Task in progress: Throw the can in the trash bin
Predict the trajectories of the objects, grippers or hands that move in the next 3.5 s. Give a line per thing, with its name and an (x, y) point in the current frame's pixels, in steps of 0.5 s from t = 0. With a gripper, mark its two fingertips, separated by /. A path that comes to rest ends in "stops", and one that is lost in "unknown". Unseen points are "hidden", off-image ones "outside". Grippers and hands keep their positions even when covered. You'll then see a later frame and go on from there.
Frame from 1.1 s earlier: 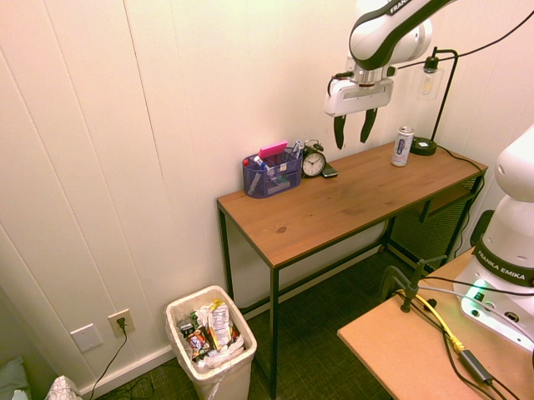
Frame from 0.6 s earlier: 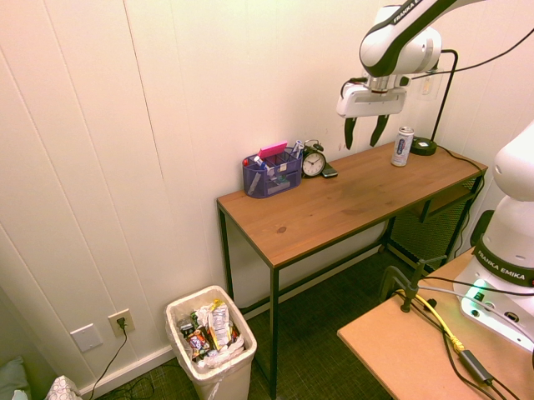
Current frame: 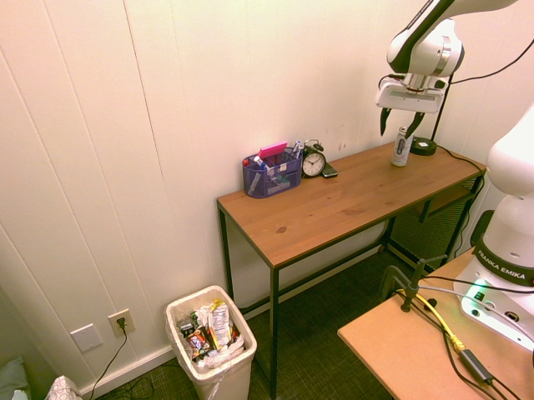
slim silver beverage can: (402, 147) (402, 147) (402, 147) (400, 146) (389, 146) (347, 153) (290, 177) (230, 211)
robot gripper: (382, 136)/(406, 138) (388, 133)/(411, 137) (392, 132)/(415, 137) (391, 136)/(411, 140) (384, 139)/(400, 142) (342, 148)/(358, 148) (285, 173)/(303, 170) (222, 208)/(241, 203)

